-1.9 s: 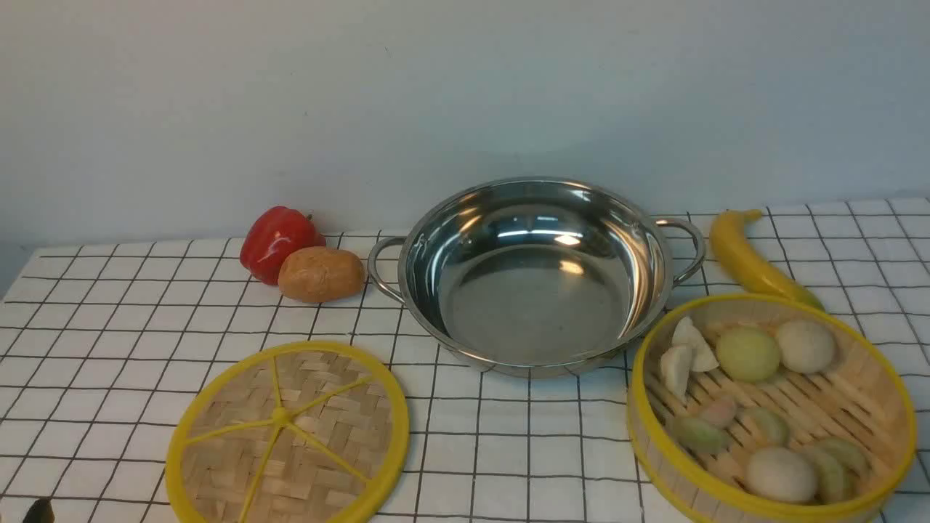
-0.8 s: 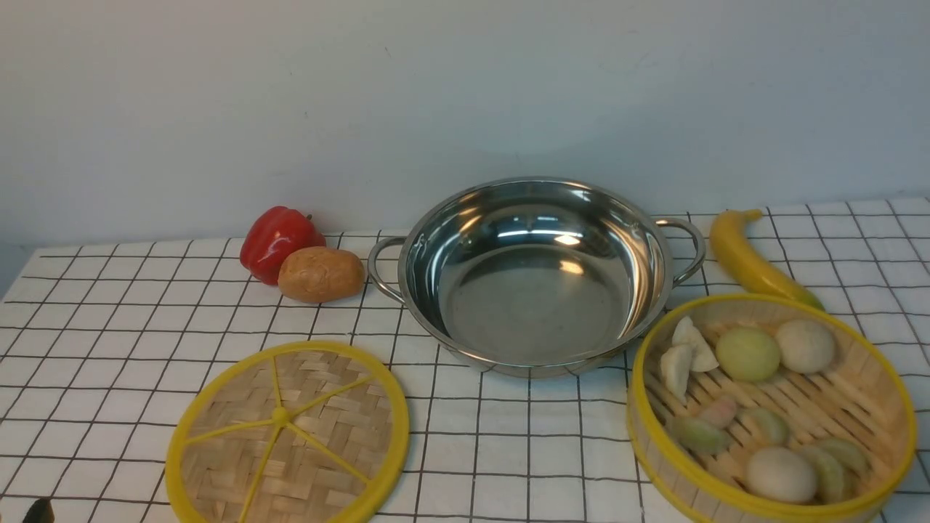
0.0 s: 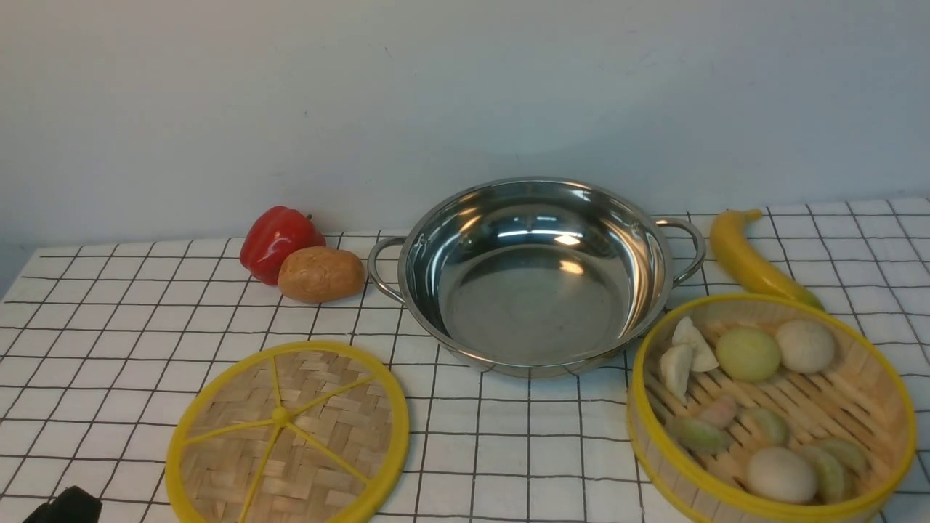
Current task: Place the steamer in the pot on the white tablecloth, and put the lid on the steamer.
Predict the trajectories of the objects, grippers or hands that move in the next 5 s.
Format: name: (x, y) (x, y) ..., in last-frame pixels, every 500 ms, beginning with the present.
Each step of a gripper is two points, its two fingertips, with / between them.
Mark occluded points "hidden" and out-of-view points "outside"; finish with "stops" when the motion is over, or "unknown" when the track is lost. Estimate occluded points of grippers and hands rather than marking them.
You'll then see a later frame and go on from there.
bamboo steamer with dumplings: (772, 411) (772, 411) (772, 411) (772, 411) (772, 411) (776, 420) (750, 404) (670, 329) (571, 256) (536, 267) (535, 272)
robot's left gripper: (56, 517)/(82, 504) outside outside (77, 411)/(117, 411) (148, 409)/(182, 409) (158, 404)/(191, 404) stops
robot's right gripper: outside outside outside outside (913, 391)/outside (891, 423)/(923, 425) (922, 455)/outside (883, 359)/(893, 359) (637, 197)/(644, 197) (625, 244)/(631, 243) (622, 254)/(630, 252)

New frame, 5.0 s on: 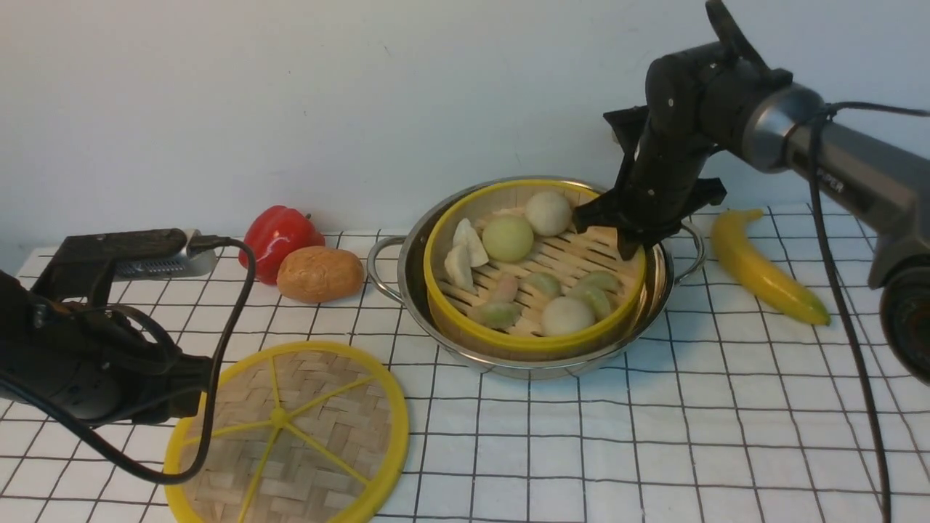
yellow-rimmed woven lid: (288, 437) (288, 437) (274, 422) (261, 406) (247, 391) (456, 271) (542, 238) (536, 256) stops
robot's left gripper: (162, 403)/(195, 402) (211, 398)/(241, 399) (260, 383)/(287, 387) (272, 413)/(292, 415) (246, 355)/(259, 358) (438, 141)/(451, 145) (546, 201)/(557, 206) (536, 217)/(547, 222) stops
robot's right gripper: (622, 254)/(630, 252) (591, 228)/(629, 224) (630, 16)/(683, 10) outside outside outside outside stops

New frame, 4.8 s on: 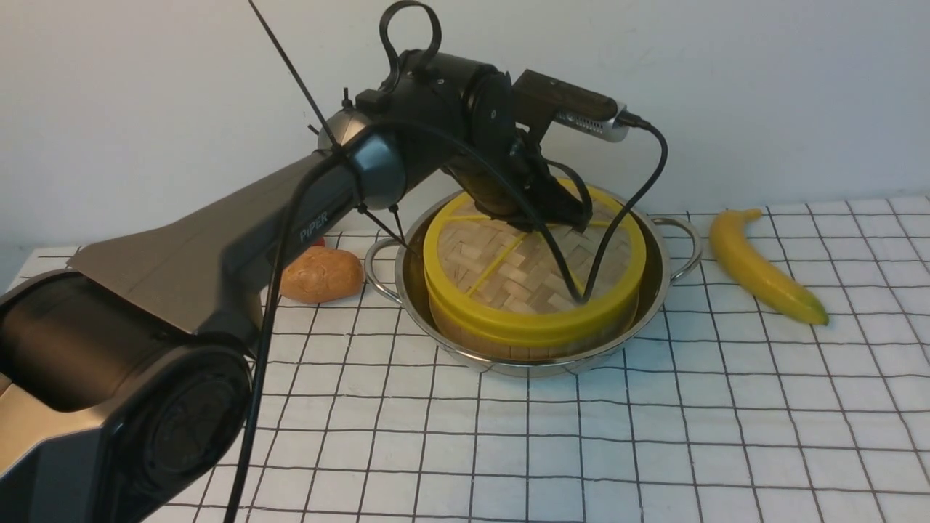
robot's left gripper: (530, 220)/(541, 225) (527, 217)/(538, 222) (525, 213)/(536, 218) (519, 211)/(530, 216) (523, 220)/(534, 224) (524, 218)/(535, 223) (524, 217)/(536, 222) (476, 172)/(532, 201) (423, 109)/(434, 115) (361, 125)/(361, 125) (260, 295)/(260, 295)

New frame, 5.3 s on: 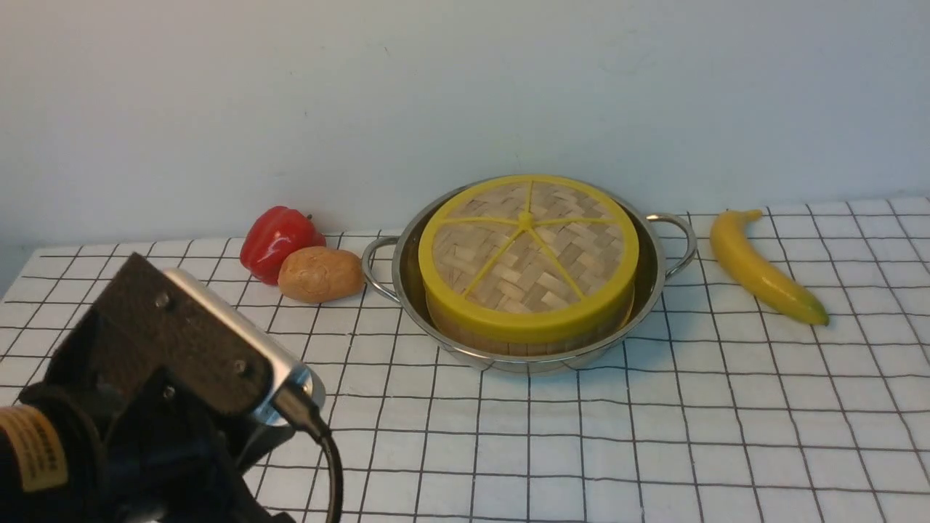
robot's left gripper: (290, 416)/(290, 417) (305, 428)/(309, 431) (250, 399)/(256, 404) (42, 501)/(54, 502) outside outside outside outside stops

